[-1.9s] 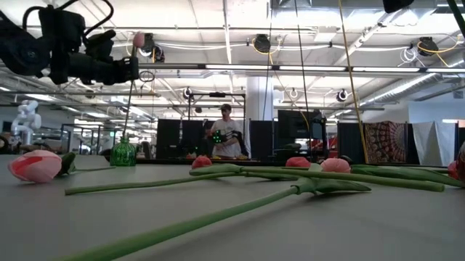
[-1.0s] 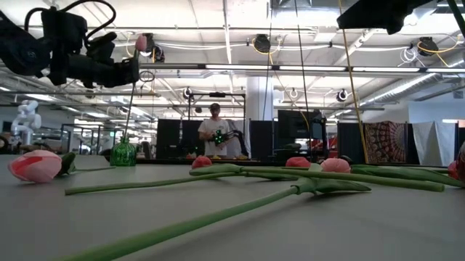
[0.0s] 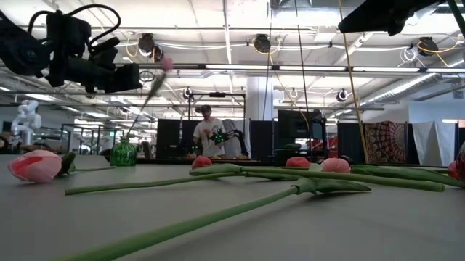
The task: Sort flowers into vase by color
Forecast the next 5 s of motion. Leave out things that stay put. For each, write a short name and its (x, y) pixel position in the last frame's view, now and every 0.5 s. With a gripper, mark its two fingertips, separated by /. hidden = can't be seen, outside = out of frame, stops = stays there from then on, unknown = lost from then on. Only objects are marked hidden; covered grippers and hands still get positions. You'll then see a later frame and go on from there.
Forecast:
robot's left gripper: (136, 87)/(143, 85) (139, 78)/(145, 76) (150, 70)/(152, 67) (149, 62)/(145, 57) (136, 38)/(124, 26) (128, 35)/(113, 21) (133, 52)/(121, 40) (99, 72)/(80, 62) (111, 35)/(92, 27) (88, 69)/(63, 66) (88, 95)/(62, 95)

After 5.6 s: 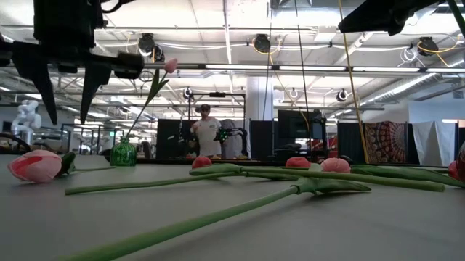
pink tulip: (49, 167) (51, 166) (53, 166) (54, 166) (54, 166) (52, 166) (48, 166) (62, 166) (76, 158) (132, 121) (154, 83)
robot's left gripper: (81, 123)/(55, 123) (75, 141)/(48, 142) (72, 156)/(45, 158) (88, 157)/(64, 160) (80, 159)/(54, 160) (75, 164)/(49, 166) (74, 168)/(51, 171) (63, 170)/(62, 170) (72, 163)/(72, 163) (125, 125)/(125, 125) (159, 92)/(159, 92)

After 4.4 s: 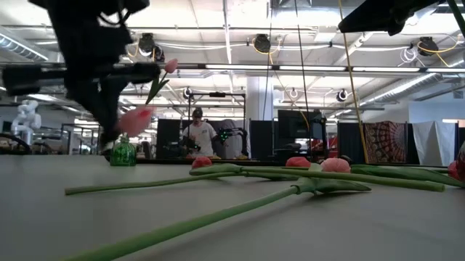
pink tulip: (125, 128) (158, 93) (139, 46) (120, 25) (102, 22) (94, 30) (93, 43) (93, 52) (92, 59) (98, 71) (116, 67)
robot's left gripper: (115, 133)/(115, 134) (155, 99)/(155, 99) (156, 39)/(156, 39) outside outside (103, 10)/(103, 10) (100, 24)/(100, 24) (95, 30)/(95, 30) (96, 38)/(96, 38) (105, 50)/(105, 50) (124, 47)/(124, 47)

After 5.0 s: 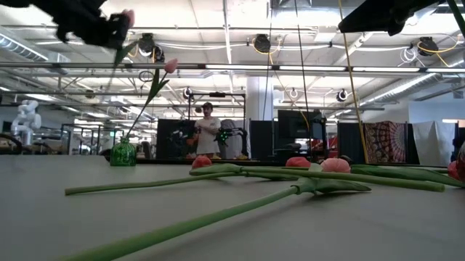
pink tulip: (116, 67) (123, 63) (129, 67) (133, 72) (134, 69) (136, 73) (136, 78) (137, 83) (139, 90) (150, 100) (153, 101)
robot's left gripper: (124, 47)/(124, 47) (128, 43)/(128, 43) (133, 50)/(133, 50) (135, 54)/(135, 54) (136, 50)/(136, 50) (137, 53)/(137, 53) (139, 58)/(139, 58) (141, 66)/(141, 66) (140, 72)/(142, 71) (133, 82)/(136, 80) (121, 82)/(124, 79)

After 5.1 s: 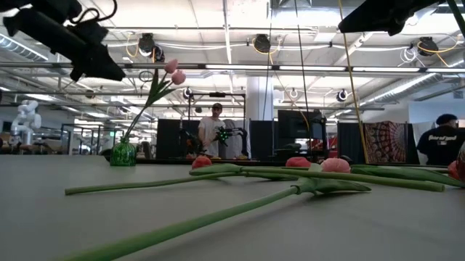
robot's left gripper: (121, 78)/(124, 75) (126, 60)/(126, 54) (128, 47)/(126, 38) (145, 44)/(144, 34) (171, 63)/(173, 51) (190, 69)/(193, 56) (188, 65)/(189, 53) stops
robot's right gripper: (339, 28)/(341, 31) (339, 28)/(341, 31) (339, 28)/(341, 31) (339, 28)/(341, 31) (339, 28)/(341, 31) (339, 28)/(341, 31) (339, 28)/(341, 31) (339, 28)/(341, 31) (338, 25)/(340, 29) (341, 20)/(340, 25) (348, 1)/(347, 7)

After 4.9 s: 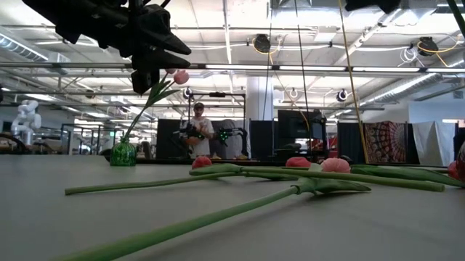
robot's right gripper: (347, 4)/(347, 10) (344, 31)/(342, 36) (335, 82)/(332, 84) (334, 107)/(330, 109) (360, 142)/(355, 144) (357, 153)/(352, 157) (354, 166)/(351, 169) (358, 167)/(355, 171) (364, 183)/(360, 184) (368, 188)/(363, 189) (365, 189)/(365, 189)

